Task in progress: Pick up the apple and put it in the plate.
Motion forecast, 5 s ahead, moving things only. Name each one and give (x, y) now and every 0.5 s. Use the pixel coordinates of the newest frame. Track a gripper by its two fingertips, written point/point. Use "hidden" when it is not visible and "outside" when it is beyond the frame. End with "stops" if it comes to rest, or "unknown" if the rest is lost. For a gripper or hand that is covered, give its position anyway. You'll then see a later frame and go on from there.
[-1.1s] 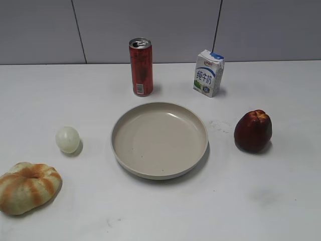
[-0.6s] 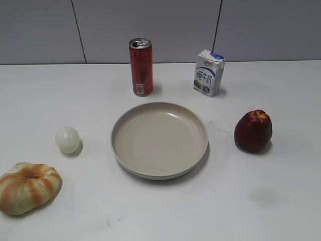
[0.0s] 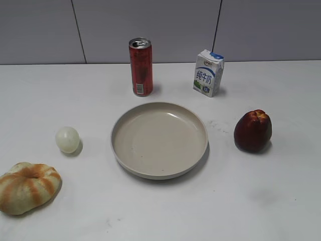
dark red apple: (253, 131) (253, 131) (253, 131) (253, 131) (253, 130) (254, 130) (230, 122) (170, 104) (160, 132) stops
robot's right gripper: outside outside (288, 93)/(319, 96) (249, 102)/(278, 102) (245, 115)/(271, 115) (242, 125)/(268, 124) (235, 101)/(260, 100) (159, 98)/(183, 92) (148, 126)/(170, 119) (149, 129)/(176, 119) (193, 68)/(219, 63)

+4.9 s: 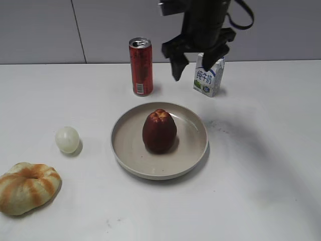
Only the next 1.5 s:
robot's right gripper: (179, 76)/(205, 69) (276, 69)/(305, 67) outside outside

